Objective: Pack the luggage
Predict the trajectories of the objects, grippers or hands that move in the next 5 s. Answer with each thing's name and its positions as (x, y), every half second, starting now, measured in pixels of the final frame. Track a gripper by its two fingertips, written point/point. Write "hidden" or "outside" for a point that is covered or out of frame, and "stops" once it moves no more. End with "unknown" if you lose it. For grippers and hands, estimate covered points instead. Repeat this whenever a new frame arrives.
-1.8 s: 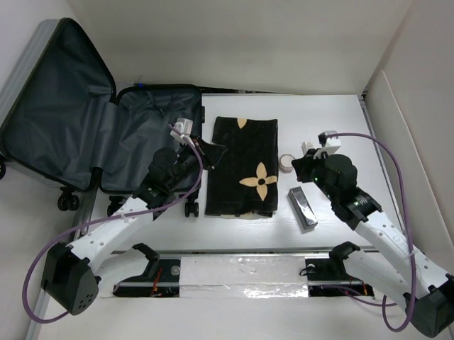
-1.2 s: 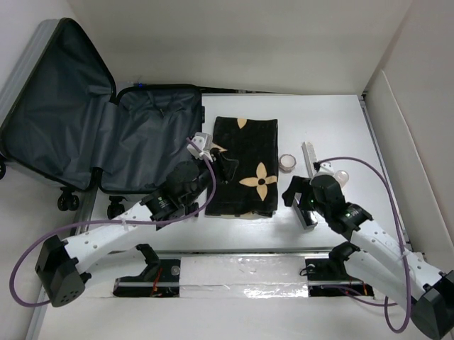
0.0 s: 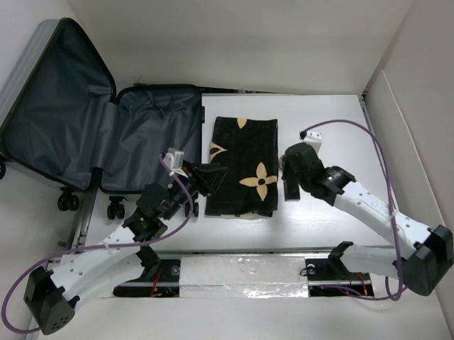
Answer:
glossy black box: (291, 178) (248, 163) (208, 158) (168, 153) stops
translucent pink bottle: hidden hidden hidden (336, 183) (336, 183) (336, 183) (287, 144) (204, 145) (134, 154) stops
robot's left gripper: (220, 163)/(227, 166) (180, 158)/(184, 162) (180, 157)/(186, 160) (213, 163)/(221, 166) (217, 166)/(223, 170) (214, 165)/(220, 168) (209, 163)/(216, 167) (172, 164)/(179, 166) (183, 165)/(192, 166) (190, 165)/(200, 167) (192, 165)/(201, 168)
robot's right gripper: (286, 168)/(296, 170) (194, 133)/(202, 133) (204, 132)/(207, 132) (310, 152)/(331, 164) (337, 166)/(358, 180) (337, 174)/(347, 180) (298, 140)/(310, 145) (176, 120)/(193, 119) (266, 124)/(267, 124) (302, 158)/(321, 161) (311, 159)/(317, 160)

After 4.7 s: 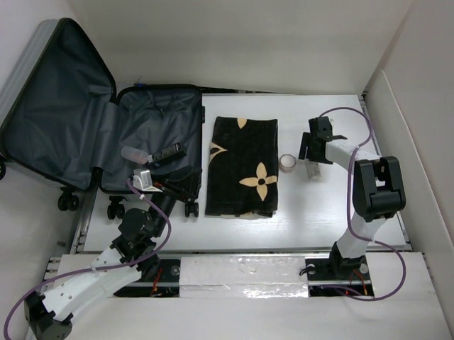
long white box: (311, 161) (311, 159) (252, 134) (159, 174) (159, 176) (159, 176) (159, 176) (159, 176) hidden hidden hidden
small round jar: (287, 163) (287, 163) (287, 163) (287, 163) (287, 163) (287, 163) (287, 162) (281, 150) (233, 151) (186, 162) (152, 169)
robot's left gripper: (191, 165)/(201, 167) (192, 165)/(201, 168) (189, 165)/(198, 167) (183, 164)/(192, 166) (186, 165)/(196, 166) (187, 165)/(196, 166) (188, 165)/(197, 166) (188, 165)/(197, 166) (177, 163)/(186, 165) (185, 165)/(194, 166) (192, 166)/(203, 167)
robot's right gripper: (306, 158)/(323, 161) (311, 158)/(316, 159) (250, 134)/(254, 134) (196, 136)/(206, 137) (274, 146)/(287, 148) (282, 161)/(301, 162) (280, 159)/(296, 160) (284, 150)/(300, 151) (177, 132)/(194, 128) (262, 149)/(273, 152) (262, 170)/(271, 173)

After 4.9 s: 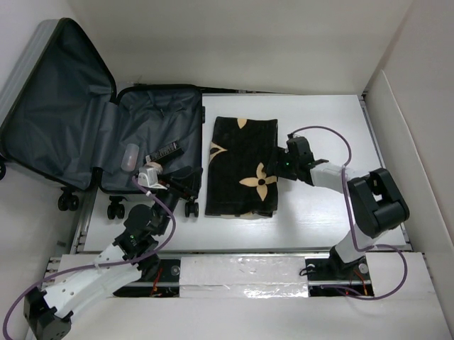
black towel with beige flowers: (243, 167) (263, 162) (282, 158) (284, 157) (284, 157) (284, 157) (284, 157) (247, 131) (191, 110) (157, 135) (149, 144)
robot's left gripper: (191, 166)/(201, 167) (204, 161)/(216, 164) (240, 165)/(242, 165) (248, 151)/(270, 151) (247, 155)/(267, 155) (255, 147)/(270, 145) (263, 148)/(265, 148) (252, 116)/(255, 116) (173, 75)/(176, 75) (121, 120)/(123, 119) (109, 126)/(129, 115)
robot's right gripper: (263, 170)/(278, 174) (280, 164)/(280, 164) (303, 150)/(319, 160) (325, 139)/(325, 139) (301, 144)/(307, 145) (288, 150)/(294, 150) (286, 150)/(292, 149) (294, 149)/(300, 148) (295, 154)/(301, 152) (292, 156)/(298, 153) (289, 158)/(295, 156)

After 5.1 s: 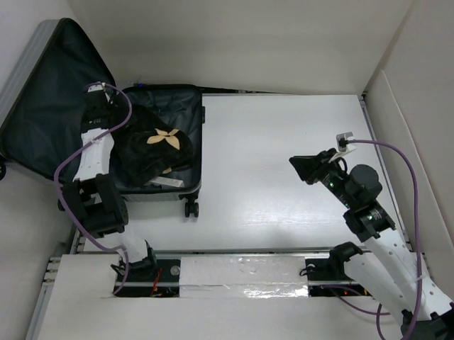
silver hard-shell suitcase: (101, 122) (101, 122) (102, 121) (104, 121) (105, 120) (130, 124) (165, 135) (165, 135) (165, 135) (179, 135) (209, 137)
robot's left gripper: (113, 129)/(133, 118) (72, 136)/(76, 131) (52, 189)/(69, 165) (39, 166)/(45, 157) (48, 162)/(50, 160) (115, 133)/(117, 132) (173, 169)/(190, 178) (126, 112)/(132, 108) (72, 128)/(78, 120) (110, 161)/(115, 154) (163, 172)/(169, 166)
robot's right gripper: (290, 158)/(292, 157) (281, 163)/(281, 163) (273, 169)/(278, 166) (271, 172)/(276, 169) (272, 170)/(278, 168) (272, 169)/(279, 167) (272, 171)/(275, 170) (272, 169)/(272, 169) (249, 156)/(250, 156) (222, 136)/(227, 135) (260, 124)/(270, 124)

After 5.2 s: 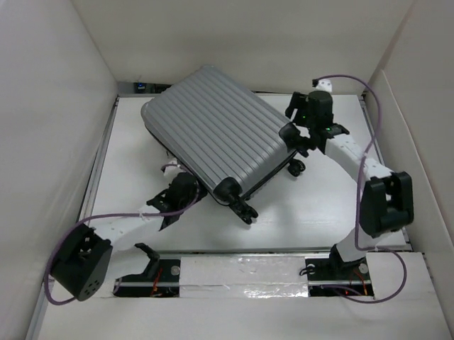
silver hard-shell suitcase: (221, 137) (227, 137) (228, 138) (229, 139) (228, 139) (228, 140) (227, 139) (230, 136) (233, 132) stops
robot's left gripper: (196, 190)/(204, 186) (181, 168)/(193, 160) (147, 80)/(159, 68) (147, 113)/(159, 104) (153, 121)/(163, 111) (143, 158)/(152, 145) (146, 177)/(159, 161) (158, 146)/(173, 129) (160, 125)/(176, 109) (143, 156)/(151, 142) (162, 168)/(169, 160)
robot's right gripper: (285, 111)/(302, 115) (327, 103)/(327, 103) (297, 161)/(297, 161) (287, 172)/(287, 172) (288, 160)/(288, 160) (296, 135)/(297, 135) (284, 96)/(299, 99) (297, 117)/(297, 117) (290, 161)/(294, 161) (271, 171)/(271, 171) (277, 171)/(277, 171)

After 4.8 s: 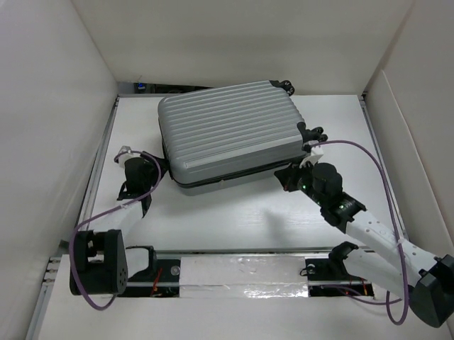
silver hard-shell suitcase: (233, 132) (236, 132) (236, 132) (219, 134) stops
robot's left gripper: (160, 169)/(166, 160) (165, 165)/(171, 157) (171, 159)/(173, 157) (172, 179)/(174, 177) (174, 184)/(177, 181) (177, 182)/(180, 180) stops
robot's right gripper: (274, 172)/(274, 172) (280, 170)/(280, 170) (289, 165)/(290, 165) (278, 137)/(281, 138) (257, 195)/(257, 195) (243, 188)/(248, 185) (237, 173)/(241, 171) (239, 173)/(242, 171) (243, 177)/(246, 175) (239, 175)/(243, 172) (236, 179)/(241, 176)

